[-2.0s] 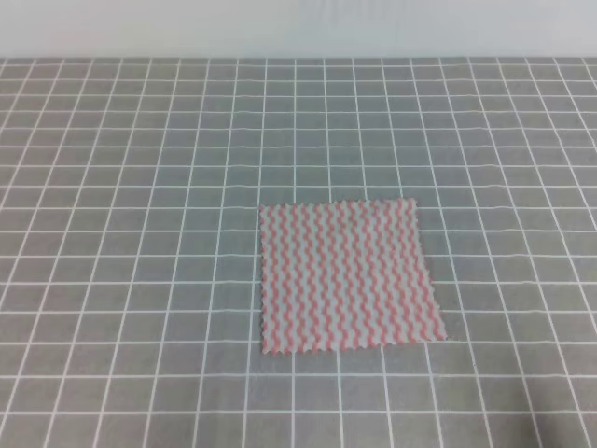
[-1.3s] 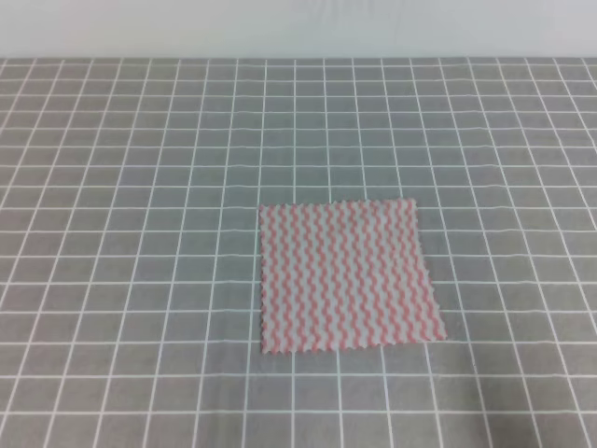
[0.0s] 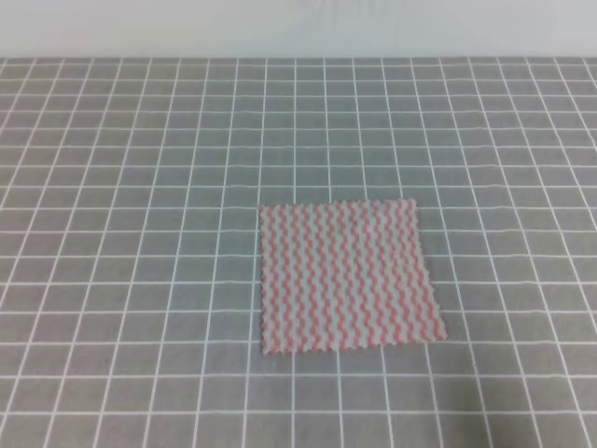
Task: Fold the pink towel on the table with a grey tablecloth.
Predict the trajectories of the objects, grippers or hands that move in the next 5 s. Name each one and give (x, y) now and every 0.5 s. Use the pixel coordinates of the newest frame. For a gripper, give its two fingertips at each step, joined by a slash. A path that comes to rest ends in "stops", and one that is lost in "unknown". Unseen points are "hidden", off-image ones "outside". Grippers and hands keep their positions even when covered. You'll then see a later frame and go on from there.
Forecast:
pink and white zigzag towel: (346, 276) (346, 276) (346, 276) (346, 276) (346, 276) (346, 276) (346, 276) (346, 276) (346, 276) (337, 271) (331, 266)
left gripper: outside outside (147, 300)/(173, 329) (158, 302)/(185, 330) (169, 304)/(196, 332) (175, 305)/(202, 332) (175, 305)/(202, 332) (175, 305)/(202, 332) (175, 305)/(202, 332) (170, 307)/(191, 348) (193, 313)/(211, 355)
right gripper: outside outside (508, 323)/(506, 306) (480, 325)/(476, 307) (452, 327)/(446, 307) (434, 329)/(427, 309) (433, 329)/(428, 311) (432, 329)/(429, 315) (429, 329)/(431, 321) (416, 289)/(420, 282) (406, 261)/(411, 255)

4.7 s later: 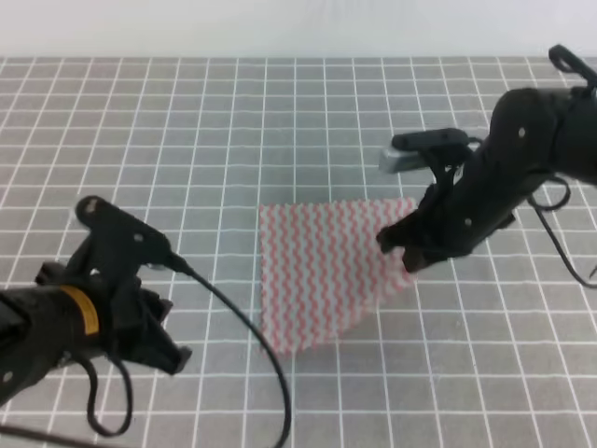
pink and white zigzag towel: (332, 268) (331, 264) (329, 261) (328, 259) (328, 258) (336, 245) (340, 238) (341, 235) stops
left gripper: (168, 308)/(185, 356) (211, 317)/(228, 355) (253, 325)/(272, 355) (282, 330)/(302, 352) (289, 329)/(300, 340) (286, 264)/(291, 270) (285, 232)/(290, 238) (284, 217)/(290, 223) stops
right gripper: (409, 269)/(414, 262) (404, 256)/(409, 250) (399, 244)/(405, 239) (398, 236)/(404, 231) (401, 238)/(407, 233) (407, 240)/(412, 235) (408, 245)/(414, 241) (407, 245)/(412, 240) (402, 230)/(408, 226) (399, 226)/(405, 223) (396, 222)/(402, 219)

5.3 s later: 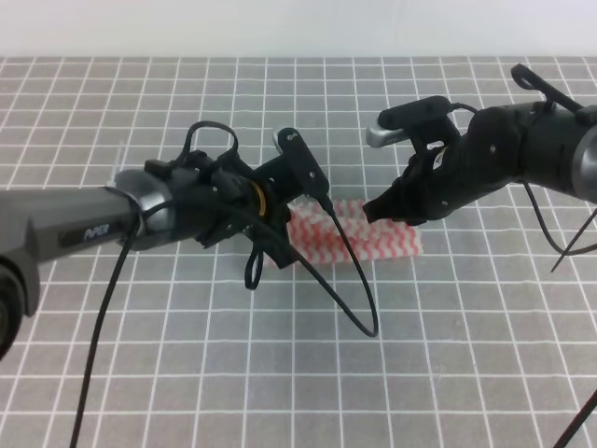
pink and white zigzag towel: (340, 231) (339, 231) (336, 227) (334, 225) (334, 224) (334, 224) (334, 224) (334, 224) (334, 224) (334, 224) (333, 219)
left gripper: (284, 213)/(289, 218) (280, 212)/(285, 218) (270, 204)/(276, 210) (267, 199)/(272, 205) (266, 196)/(271, 203) (266, 196)/(271, 203) (271, 171)/(279, 187) (275, 166)/(287, 189) (272, 217)/(285, 232) stops
right gripper: (394, 219)/(400, 217) (399, 219)/(406, 217) (424, 197)/(438, 200) (401, 197)/(416, 198) (374, 204)/(389, 201) (382, 206)/(398, 200) (392, 210)/(411, 203) (398, 220)/(422, 214) (396, 235)/(424, 231) (395, 240)/(414, 236) (373, 195)/(383, 191)

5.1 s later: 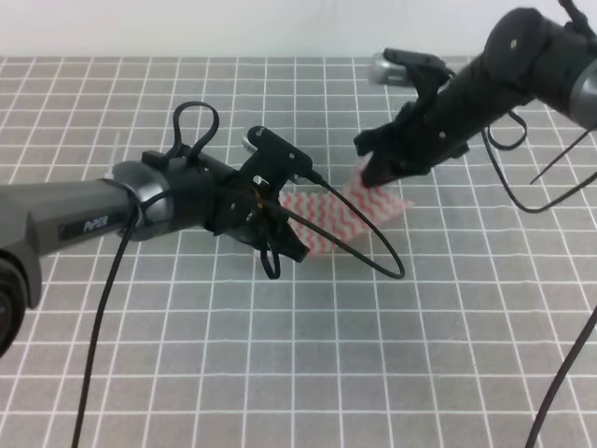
pink and white zigzag towel: (333, 217) (340, 223) (350, 227) (357, 229) (358, 231) (359, 231) (359, 231) (356, 229) (346, 228) (328, 228) (316, 227)
left gripper: (272, 217)/(285, 232) (276, 215)/(288, 230) (276, 215)/(288, 230) (277, 221)/(291, 232) (279, 237)/(298, 237) (283, 250)/(306, 247) (287, 252)/(309, 255) (287, 252)/(309, 255) (286, 251)/(308, 253) (284, 206)/(303, 218) (283, 151)/(298, 178)
right gripper: (368, 184)/(376, 179) (409, 215)/(415, 209) (417, 219)/(424, 214) (423, 225)/(431, 220) (424, 234)/(437, 230) (422, 239)/(444, 233) (415, 241)/(443, 236) (409, 226)/(425, 222) (390, 212)/(397, 207) (353, 206)/(360, 201) (330, 197)/(337, 192)

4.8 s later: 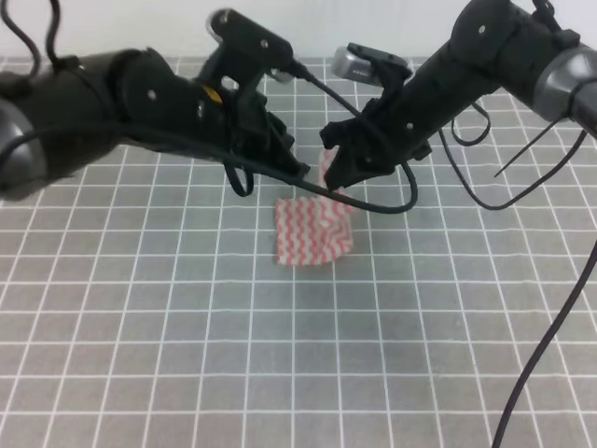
pink and white zigzag towel: (316, 226) (316, 229) (315, 230) (310, 228) (302, 229) stops
left gripper: (285, 142)/(299, 171) (281, 164)/(295, 189) (279, 177)/(292, 200) (278, 178)/(291, 201) (276, 180)/(290, 203) (275, 180)/(288, 205) (277, 175)/(289, 202) (278, 173)/(290, 201) (278, 183)/(291, 211) (266, 220)/(289, 231) (259, 221)/(286, 225)
right gripper: (329, 188)/(337, 183) (331, 212)/(338, 207) (323, 221)/(331, 217) (303, 211)/(311, 207) (287, 201)/(296, 198) (280, 193)/(290, 191) (312, 192)/(322, 188) (336, 209)/(346, 203) (343, 216)/(351, 211) (332, 230)/(340, 225) (324, 200)/(334, 197)

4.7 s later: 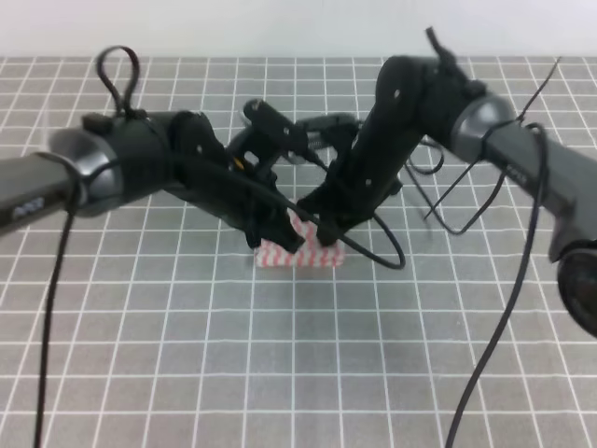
left gripper: (257, 240)/(287, 241) (260, 208)/(286, 214) (244, 171)/(265, 191) (174, 128)/(185, 183) outside outside outside outside outside outside outside
right gripper: (324, 244)/(332, 239) (324, 172)/(335, 169) (325, 114)/(338, 113) outside (468, 82)/(480, 77) outside outside outside outside outside outside

